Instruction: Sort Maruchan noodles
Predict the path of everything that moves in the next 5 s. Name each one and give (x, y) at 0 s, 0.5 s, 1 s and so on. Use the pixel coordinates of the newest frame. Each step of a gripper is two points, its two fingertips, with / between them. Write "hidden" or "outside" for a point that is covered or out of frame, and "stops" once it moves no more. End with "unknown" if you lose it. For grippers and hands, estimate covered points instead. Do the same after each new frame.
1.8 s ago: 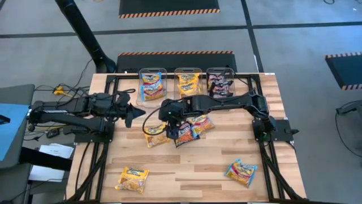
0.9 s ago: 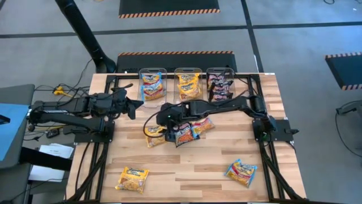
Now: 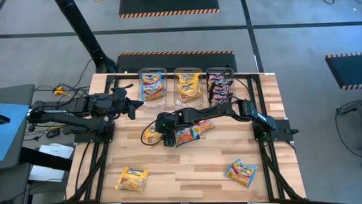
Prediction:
yellow Maruchan noodle packet: (157, 135) (158, 135) (160, 135) (161, 135) (171, 122) (180, 100) (186, 91) (188, 93) (188, 94) stops
robot's left gripper: (144, 102)/(144, 102) (143, 103)/(143, 103) (143, 103)/(143, 103) (143, 103)/(143, 103) (143, 102)/(143, 102) (143, 101)/(143, 101) (140, 95)/(140, 95) (138, 90)/(138, 90) (137, 88)/(137, 88) stops
robot's right gripper: (159, 139)/(159, 130) (162, 136)/(162, 130) (163, 135)/(163, 135) (162, 132)/(162, 131) (169, 120)/(169, 120) (180, 94)/(180, 94) (185, 87)/(185, 87) (186, 89)/(186, 89) (189, 90)/(189, 90) (188, 95)/(189, 92) (185, 100)/(187, 97)

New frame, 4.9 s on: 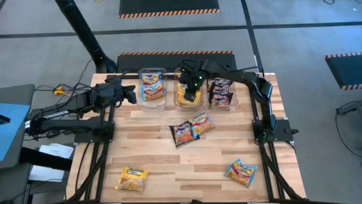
robot's left gripper: (135, 86)/(135, 86) (135, 86)/(135, 86) (135, 85)/(135, 85) (134, 85)/(134, 85) (135, 85)/(135, 85) (136, 87)/(137, 88) (136, 83)/(139, 85) (140, 87)/(142, 90) stops
robot's right gripper: (186, 96)/(188, 93) (186, 106)/(187, 104) (187, 105)/(188, 102) (187, 98)/(189, 95) (188, 97)/(189, 94) (187, 94)/(188, 91) (188, 96)/(190, 93) (205, 100)/(207, 96) (225, 119)/(228, 116) (235, 146)/(240, 141) (240, 164)/(247, 159)

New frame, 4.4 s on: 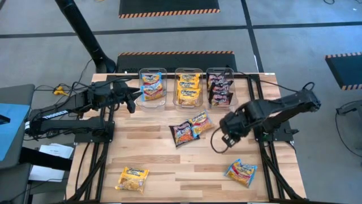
blue Maruchan noodle packet: (241, 172) (241, 172) (241, 172) (242, 173) (242, 173) (237, 168) (225, 156) (212, 145) (200, 126) (195, 105) (192, 99)
robot's left gripper: (140, 89)/(142, 92) (140, 89)/(143, 92) (140, 90)/(142, 92) (140, 90)/(142, 92) (140, 90)/(142, 92) (139, 93)/(141, 94) (141, 96)/(143, 98) (150, 101)/(153, 102) (163, 108)/(165, 110) (168, 107)/(170, 109) (169, 103)/(171, 105)
robot's right gripper: (234, 140)/(239, 136) (239, 161)/(245, 156) (243, 171)/(249, 165) (241, 174)/(246, 167) (242, 170)/(244, 167) (239, 166)/(239, 165) (231, 157)/(232, 157) (214, 147)/(214, 147) (202, 130)/(202, 130) (196, 106)/(196, 106) (196, 94)/(196, 94)

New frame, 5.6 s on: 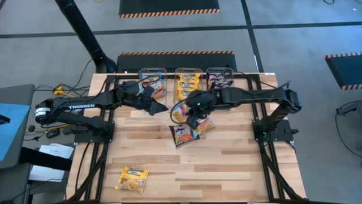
blue Maruchan noodle packet: (183, 112) (174, 123) (174, 122) (173, 122) (173, 123) (172, 124) (172, 124) (173, 121) (173, 114) (167, 95) (158, 81)
robot's left gripper: (166, 107)/(168, 109) (165, 113)/(166, 115) (165, 116)/(166, 118) (165, 117)/(166, 119) (164, 119)/(165, 121) (164, 120)/(164, 123) (165, 119)/(165, 120) (165, 119)/(165, 119) (165, 114)/(165, 114) (158, 93)/(158, 93) (144, 81)/(144, 81)
robot's right gripper: (186, 115)/(186, 115) (178, 122)/(178, 122) (176, 120)/(176, 120) (174, 120)/(174, 120) (172, 124)/(172, 124) (169, 122)/(169, 122) (170, 121)/(170, 121) (171, 122)/(171, 120) (174, 115)/(176, 108) (182, 93)/(185, 87) (199, 68)/(202, 62)

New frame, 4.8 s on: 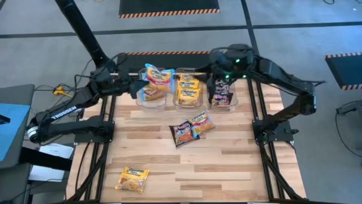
blue Maruchan noodle packet: (159, 79) (157, 83) (154, 88) (153, 92) (154, 96) (156, 99) stops
robot's left gripper: (149, 81)/(149, 81) (144, 87)/(144, 87) (144, 93)/(144, 93) (145, 94)/(145, 94) (146, 97)/(148, 97) (148, 96)/(150, 96) (153, 103)/(155, 105) (144, 110)/(147, 113) (140, 104)/(143, 107) (141, 106)/(144, 108) (143, 93)/(146, 96)
robot's right gripper: (192, 78)/(195, 71) (203, 62)/(206, 55) (204, 60)/(207, 54) (204, 60)/(207, 54) (204, 60)/(207, 54) (204, 61)/(207, 54) (204, 61)/(207, 54) (204, 61)/(207, 54) (204, 61)/(207, 54) (204, 61)/(207, 54) (202, 67)/(205, 61)

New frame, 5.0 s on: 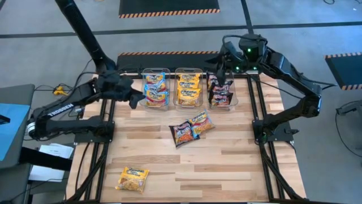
black spicy noodle packet: (184, 134) (184, 134) (184, 134) (184, 134) (184, 134) (184, 134) (185, 134) (184, 134) (183, 132) (195, 111) (218, 96)
robot's left gripper: (143, 93)/(146, 96) (148, 107)/(148, 111) (148, 120)/(147, 125) (147, 122)/(147, 127) (146, 121)/(146, 127) (146, 121)/(146, 127) (146, 121)/(146, 127) (146, 121)/(146, 126) (146, 121)/(146, 126) (146, 118)/(147, 123) (146, 108)/(148, 114)
robot's right gripper: (202, 67)/(205, 61) (198, 92)/(198, 85) (185, 126)/(183, 116) (179, 139)/(178, 130) (180, 141)/(180, 132) (182, 139)/(182, 130) (184, 137)/(185, 129) (184, 137)/(184, 136) (178, 134)/(178, 134) (193, 104)/(193, 104) (216, 85)/(216, 85)

